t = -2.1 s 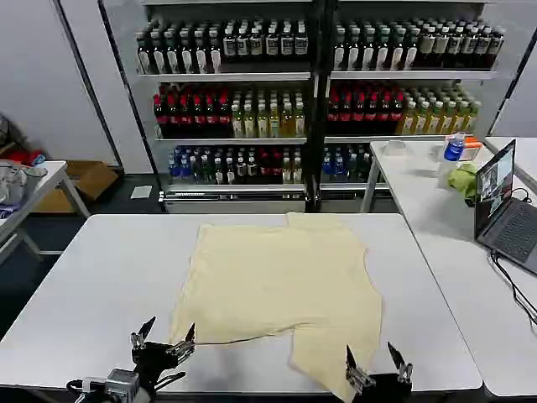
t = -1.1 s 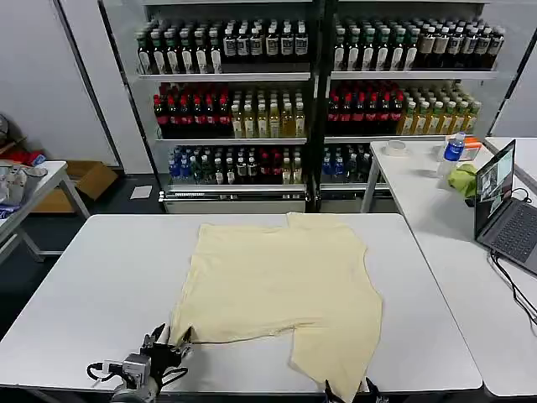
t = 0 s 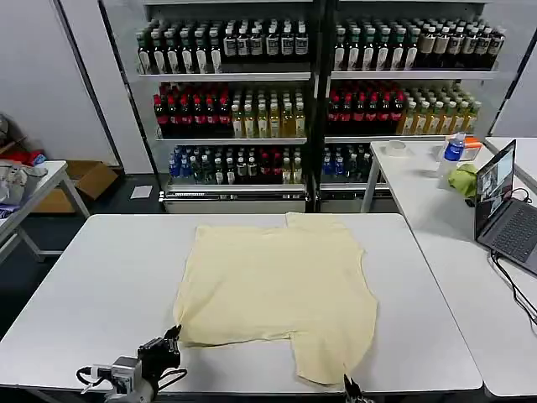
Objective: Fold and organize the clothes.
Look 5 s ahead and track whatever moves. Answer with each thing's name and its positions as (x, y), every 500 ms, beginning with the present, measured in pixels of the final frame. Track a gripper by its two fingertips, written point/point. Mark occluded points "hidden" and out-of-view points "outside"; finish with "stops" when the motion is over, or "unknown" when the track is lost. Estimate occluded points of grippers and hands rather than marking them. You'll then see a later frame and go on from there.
pale yellow T-shirt: (279, 290) (276, 293) (276, 282) (277, 274) (276, 269) (276, 269) (276, 269) (276, 269) (276, 269) (276, 269) (279, 274)
robot's left gripper: (179, 328)/(180, 329) (171, 322)/(172, 322) (174, 314)/(175, 314) (179, 299)/(180, 300) (185, 287)/(186, 287) (177, 285)/(205, 289) (172, 293)/(201, 295) (173, 302)/(201, 303) (184, 295)/(185, 295) (187, 298)/(188, 298) (187, 303)/(187, 303)
robot's right gripper: (348, 369)/(348, 369) (365, 346)/(365, 346) (369, 312)/(369, 312) (362, 285)/(362, 285) (352, 267)/(352, 267) (332, 273)/(361, 268) (343, 277)/(373, 273) (355, 291)/(385, 291) (360, 302)/(360, 302) (358, 305)/(358, 305) (360, 314)/(360, 314)

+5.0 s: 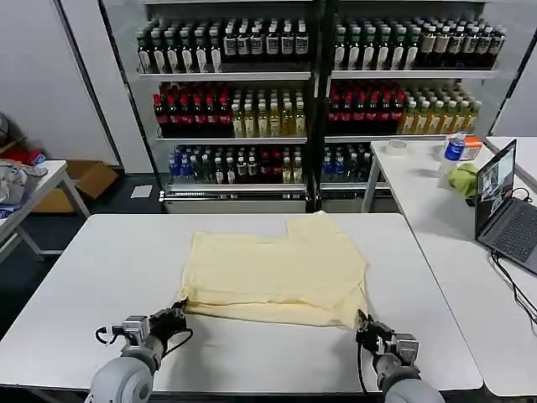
pale yellow T-shirt: (279, 274) (280, 291) (283, 301) (285, 312) stops
robot's left gripper: (187, 303)/(187, 303) (182, 319)/(182, 319) (165, 346)/(197, 347) (155, 345)/(188, 347) (147, 310)/(179, 311) (162, 277)/(190, 277) (177, 263)/(203, 263) (184, 265)/(209, 265) (197, 270)/(197, 270) (197, 273)/(197, 273) (193, 263)/(193, 263)
robot's right gripper: (360, 314)/(360, 314) (371, 331)/(371, 331) (363, 346)/(397, 343) (373, 324)/(408, 320) (359, 281)/(390, 278) (336, 248)/(362, 246) (325, 235)/(349, 233) (322, 236)/(345, 235) (331, 241)/(331, 241) (328, 241)/(328, 241) (331, 225)/(331, 225)

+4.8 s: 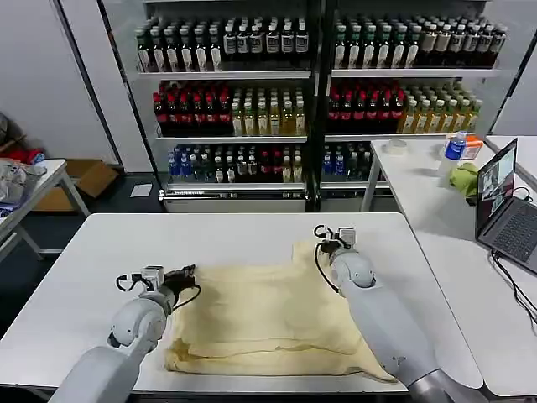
pale yellow T-shirt: (285, 315) (286, 315) (287, 316) (286, 327) (285, 334) (284, 334) (284, 334) (284, 334) (284, 334) (284, 334) (279, 334)
robot's left gripper: (195, 267)/(195, 267) (191, 260)/(191, 260) (189, 264)/(189, 264) (188, 280)/(188, 280) (189, 303)/(190, 304) (172, 311)/(200, 314) (161, 308)/(191, 308) (160, 327)/(191, 321) (177, 336)/(194, 331) (189, 336)/(189, 336) (187, 334)/(188, 334)
robot's right gripper: (329, 232)/(329, 232) (336, 222)/(336, 222) (353, 234)/(353, 234) (365, 261)/(365, 261) (368, 290)/(368, 290) (347, 304)/(377, 303) (349, 311)/(379, 311) stops

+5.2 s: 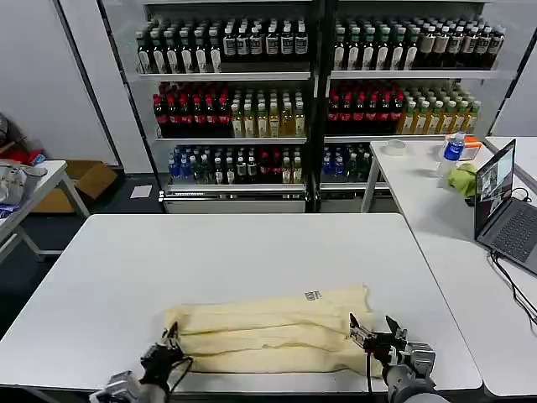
pale yellow T-shirt: (276, 333) (223, 327) (204, 323) (224, 324) (237, 326) (239, 327) (240, 327) stops
robot's left gripper: (179, 327)/(179, 327) (112, 303)/(113, 302) (110, 276)/(111, 276) (184, 275)/(184, 274) (243, 288)/(243, 288) (257, 306)/(275, 291) (255, 308)/(273, 294) (196, 302)/(217, 289) (178, 319)/(200, 306) (188, 325)/(209, 312) (207, 318)/(208, 318)
robot's right gripper: (350, 313)/(380, 314) (350, 309)/(380, 311) (350, 309)/(380, 310) (354, 303)/(385, 303) stops

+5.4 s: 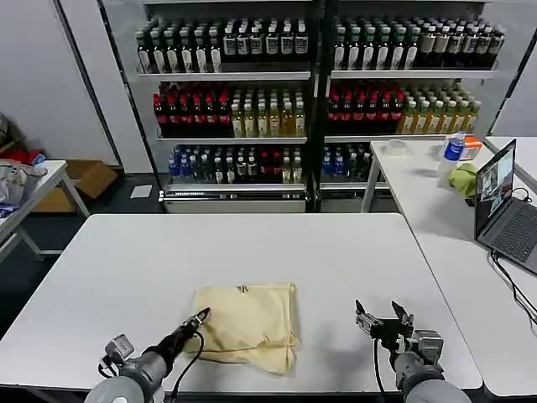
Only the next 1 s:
pale yellow T-shirt: (245, 326) (221, 320) (202, 316)
robot's left gripper: (207, 315)/(208, 314) (203, 304)/(203, 304) (152, 285)/(152, 284)

